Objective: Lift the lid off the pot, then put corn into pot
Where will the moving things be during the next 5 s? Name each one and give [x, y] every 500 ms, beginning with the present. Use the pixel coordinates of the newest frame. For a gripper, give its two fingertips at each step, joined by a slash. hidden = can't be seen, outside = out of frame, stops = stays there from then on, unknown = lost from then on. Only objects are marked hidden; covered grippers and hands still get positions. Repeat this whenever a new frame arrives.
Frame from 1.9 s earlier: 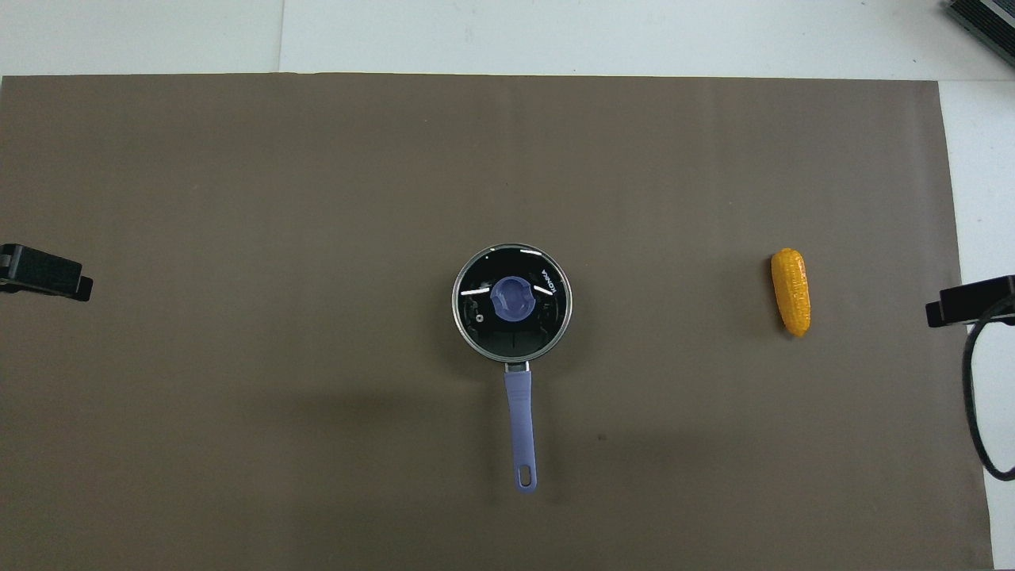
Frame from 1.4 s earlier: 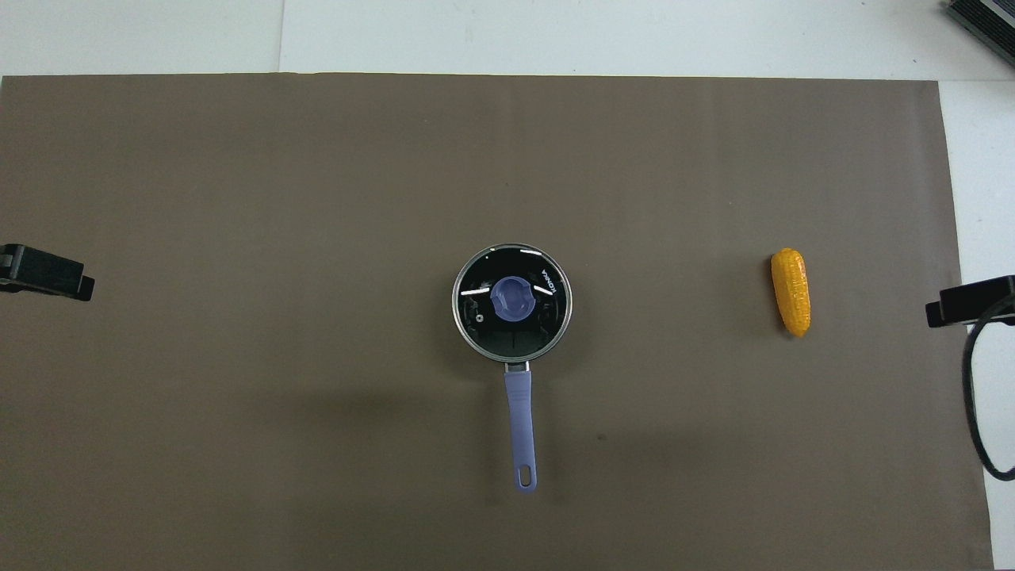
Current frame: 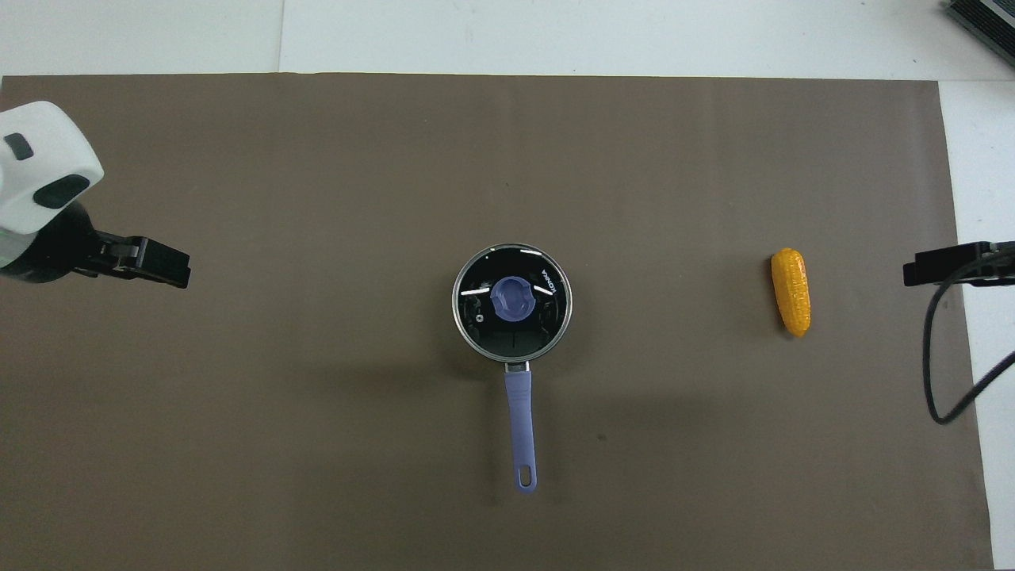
glass lid with blue knob: [512, 303] [512, 303] [512, 303] [512, 303] [512, 303] [512, 303] [479, 289] [426, 266] [354, 266] [276, 272] [221, 280]
yellow corn cob: [790, 292] [790, 292] [790, 292] [790, 292] [790, 292] [790, 292] [812, 278] [848, 256] [794, 251] hidden hidden
robot's left gripper: [242, 273]/[160, 267] [349, 278]/[273, 276] [461, 290]/[393, 292] [523, 296]/[459, 303] [534, 286]/[473, 295] [526, 287]/[487, 294] [514, 267]/[474, 277] [446, 240]/[404, 253] [357, 248]/[315, 257] [264, 256]/[223, 260] [200, 275]/[160, 275]
robot's right gripper: [948, 238]/[867, 239] [840, 198]/[778, 200] [812, 226]/[755, 228] [813, 255]/[758, 256] [817, 263]/[762, 266] [815, 272]/[777, 276] [809, 264]/[787, 266] [857, 234]/[831, 237] [804, 223]/[776, 226] [658, 244]/[631, 243] [548, 248]/[523, 245]

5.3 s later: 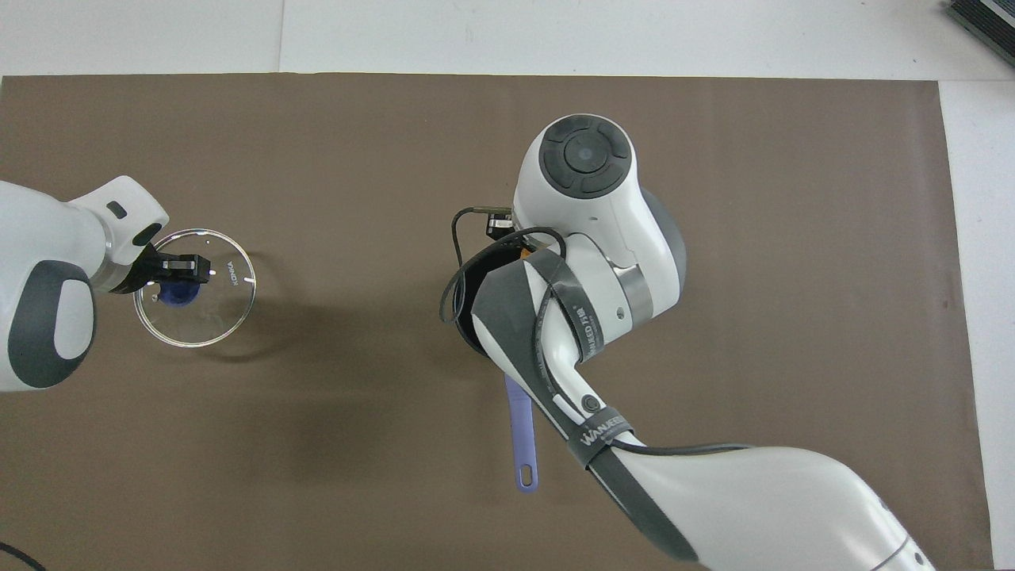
glass lid with blue knob: [193, 287] [178, 304] [187, 303] stops
yellow corn cob: [528, 276] hidden hidden hidden [506, 311] stops
robot's left gripper: [181, 287]/[143, 287] [189, 290]/[143, 289] [191, 258]/[130, 258] [196, 234]/[126, 236] [151, 245]/[70, 245] [131, 254]/[47, 248] [132, 255]/[48, 249] [128, 255]/[43, 253] [103, 256]/[12, 255] [100, 256]/[10, 255] [99, 265]/[9, 265]
robot's right gripper: [529, 258]/[504, 255] [537, 282]/[513, 280] [530, 289]/[506, 287] [533, 296]/[496, 292] [565, 277]/[505, 268] [724, 242]/[653, 234] [884, 260]/[806, 250] [1002, 285]/[907, 272] outside/[952, 291] outside/[983, 304] outside/[982, 290]

